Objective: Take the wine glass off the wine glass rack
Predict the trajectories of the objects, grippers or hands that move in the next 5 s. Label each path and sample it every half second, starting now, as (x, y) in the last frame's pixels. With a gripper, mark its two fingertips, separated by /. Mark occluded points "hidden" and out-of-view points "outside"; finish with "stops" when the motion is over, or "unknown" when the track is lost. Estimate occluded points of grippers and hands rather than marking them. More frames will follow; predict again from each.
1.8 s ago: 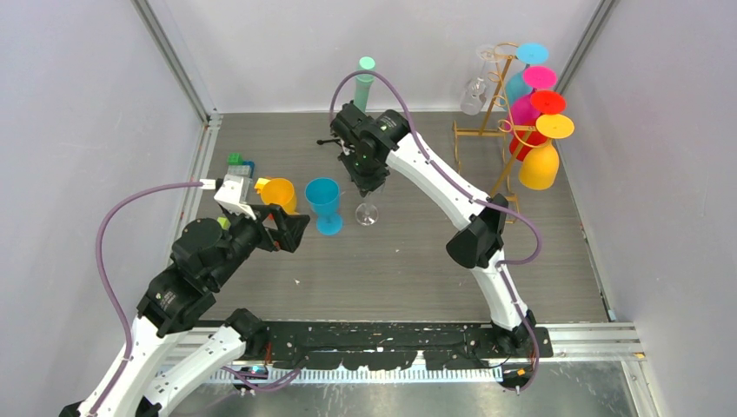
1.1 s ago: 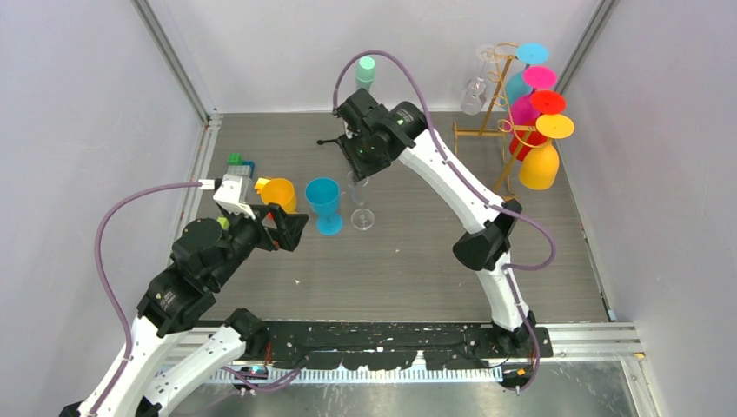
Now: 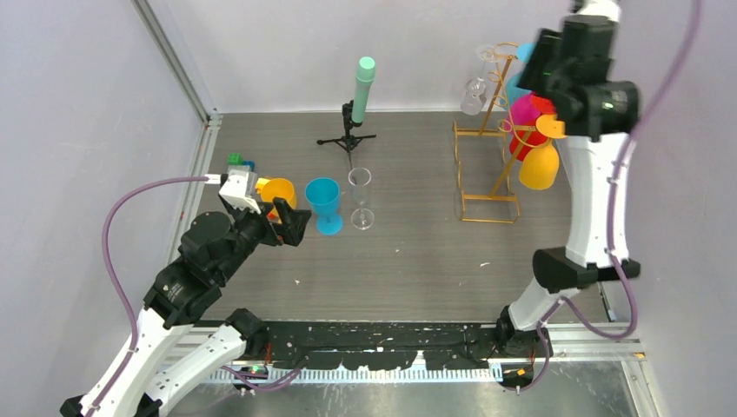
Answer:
yellow wine glass: (544, 155) (544, 155) (544, 155) (546, 155) (564, 153) (575, 149) (595, 141) (578, 124) (512, 101) (472, 106) (443, 125)
robot's left gripper: (274, 204)/(310, 210) (277, 204)/(313, 211) (281, 204)/(315, 211) (290, 203)/(323, 210) (293, 202)/(326, 208) (291, 202)/(325, 208) (292, 202)/(325, 209) (307, 203)/(337, 209) (343, 195)/(365, 199) (372, 173)/(384, 171) (391, 143)/(388, 137)
robot's right gripper: (528, 74)/(556, 81) (576, 120)/(601, 138) (573, 116)/(585, 133) (564, 129)/(572, 141) (571, 133)/(572, 134) (580, 123)/(580, 123) (600, 119)/(600, 119) (627, 100)/(627, 100) (551, 87)/(551, 87) (523, 92)/(523, 92) (503, 111)/(503, 111)

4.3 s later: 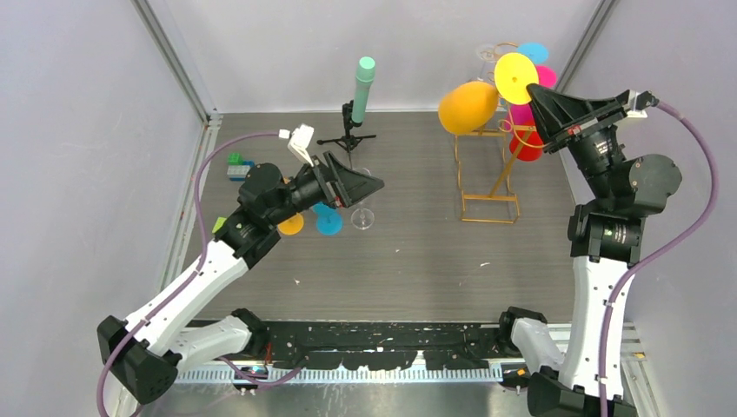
yellow wine glass: (483, 98) (447, 123) (435, 128) (423, 132) (415, 143) (407, 161) (399, 178) (397, 194) (401, 204) stops
robot's left gripper: (366, 181)/(381, 181) (384, 150)/(385, 146) (400, 130)/(388, 125) (398, 135)/(396, 135) (395, 147)/(394, 147) (362, 176)/(362, 177) (401, 192)/(402, 193) (412, 199)/(413, 199) (410, 212)/(412, 214) (401, 194)/(419, 205) (362, 172)/(399, 189)
robot's right gripper: (530, 87)/(530, 87) (502, 108)/(502, 108) (496, 115)/(496, 115) (484, 119)/(484, 119) (484, 116)/(468, 132) (491, 139)/(485, 156) (536, 137)/(548, 151) (545, 152)/(561, 167) (543, 157)/(559, 172) (542, 159)/(559, 174) (527, 139)/(550, 155)

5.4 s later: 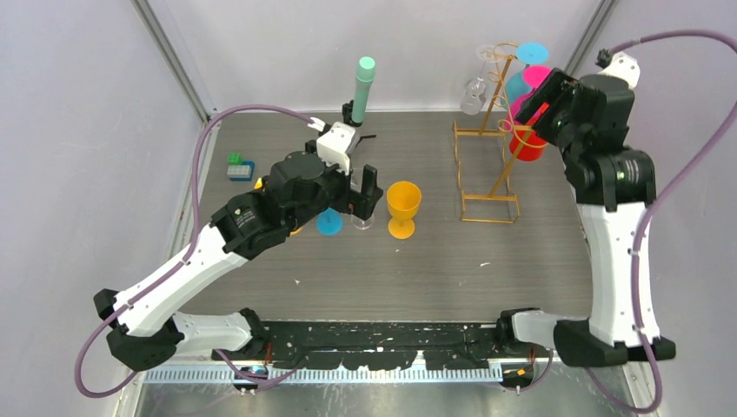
red wine glass: (534, 130) (534, 130) (534, 130) (546, 130) (556, 127) (569, 123) (582, 106) (585, 78) (534, 91) (482, 119) (465, 136)
robot's left gripper: (345, 173)/(382, 190) (348, 182)/(383, 201) (348, 185)/(382, 205) (347, 187)/(382, 206) (348, 188)/(382, 206) (346, 187)/(380, 206) (347, 187)/(381, 206) (351, 188)/(385, 206) (374, 187)/(405, 203) (370, 158)/(393, 156) (411, 146)/(413, 138)
robot's right gripper: (527, 105)/(559, 122) (563, 101)/(582, 124) (559, 98)/(566, 113) (560, 103)/(561, 105) (566, 98)/(566, 98) (581, 95)/(581, 95) (594, 83)/(594, 83) (612, 52)/(612, 52) (551, 70)/(551, 70) (529, 101)/(529, 101) (514, 121)/(514, 121)

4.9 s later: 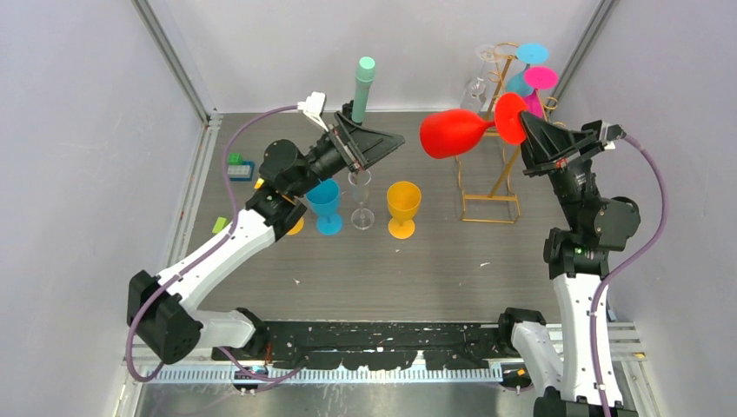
red wine glass: (470, 129) (455, 153) (444, 161) (404, 180) (314, 229) (274, 237) (274, 242) (277, 249) stops
robot's left gripper: (395, 144)/(402, 137) (431, 157)/(429, 153) (418, 160)/(418, 160) (393, 176)/(394, 176) (312, 240)/(313, 240) (282, 242)/(283, 242) (290, 244)/(291, 244) (293, 247)/(294, 247) (278, 240)/(298, 240) (255, 211)/(295, 210) (289, 211)/(324, 214)
robot's right gripper: (521, 113)/(521, 113) (509, 136)/(509, 136) (506, 143)/(499, 146) (497, 152)/(485, 171) (494, 166)/(499, 183) (498, 164)/(507, 181) (495, 166)/(507, 181) (493, 164)/(507, 177) (496, 154)/(511, 167) (520, 92)/(540, 109) (554, 76)/(575, 95)

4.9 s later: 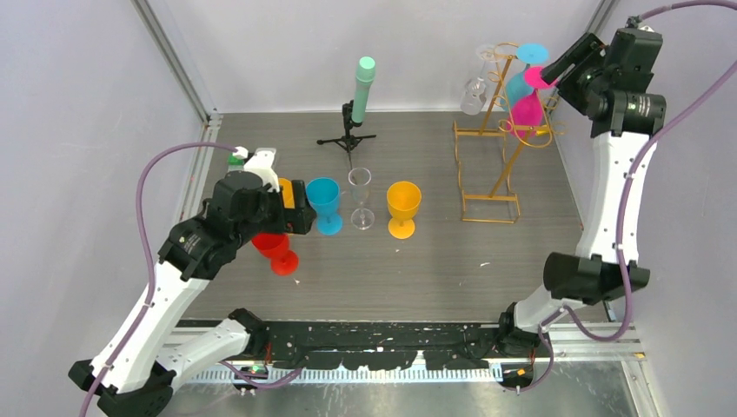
pink wine glass: (531, 103) (531, 103) (531, 103) (550, 98) (558, 95) (581, 80) (568, 59) (507, 94) (445, 128) (421, 140) (409, 143)
robot's left gripper: (278, 210)/(314, 212) (300, 208)/(332, 211) (302, 210)/(333, 212) (301, 210)/(332, 212) (300, 210)/(331, 212) (299, 211)/(330, 212) (311, 209)/(340, 210) (373, 183)/(384, 178) (376, 161)/(381, 154) (368, 158)/(376, 146) (367, 156)/(371, 143)
robot's right gripper: (545, 73)/(566, 91) (552, 76)/(572, 93) (548, 76)/(555, 83) (556, 72)/(556, 72) (564, 69)/(564, 69) (591, 56)/(591, 56) (593, 35)/(593, 35) (560, 62)/(560, 62) (502, 102)/(502, 102) (464, 115)/(464, 115) (462, 118)/(462, 118)

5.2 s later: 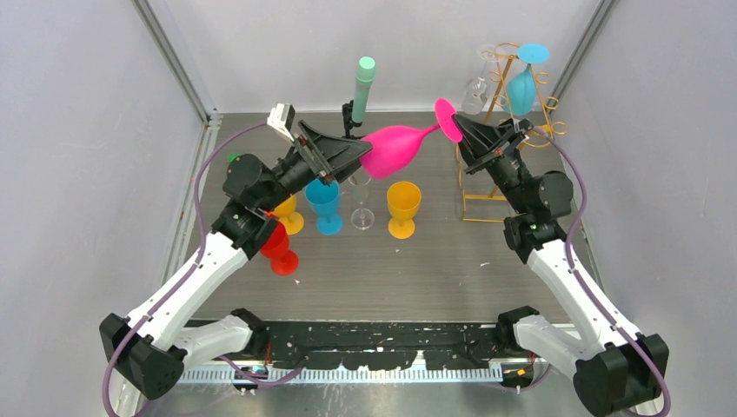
pink wine glass: (405, 144) (403, 140) (396, 139) (374, 165) (335, 228) (313, 241) (318, 247) stops
robot's left gripper: (370, 152)/(369, 143) (372, 149)/(370, 144) (372, 141)/(372, 141) (360, 169)/(360, 169) (333, 230)/(334, 230) (322, 243)/(323, 243) (333, 248)/(334, 248) (324, 245)/(335, 249) (311, 218)/(346, 228) (321, 201)/(356, 213) (329, 204)/(361, 217)
robot's right gripper: (453, 118)/(453, 118) (453, 116)/(453, 116) (443, 118)/(439, 121) (453, 128)/(444, 147) (469, 138)/(471, 159) (463, 143)/(469, 163) (462, 146)/(469, 165) (466, 151)/(474, 171) (477, 133)/(492, 151) (504, 69)/(531, 87) (551, 65)/(572, 85)

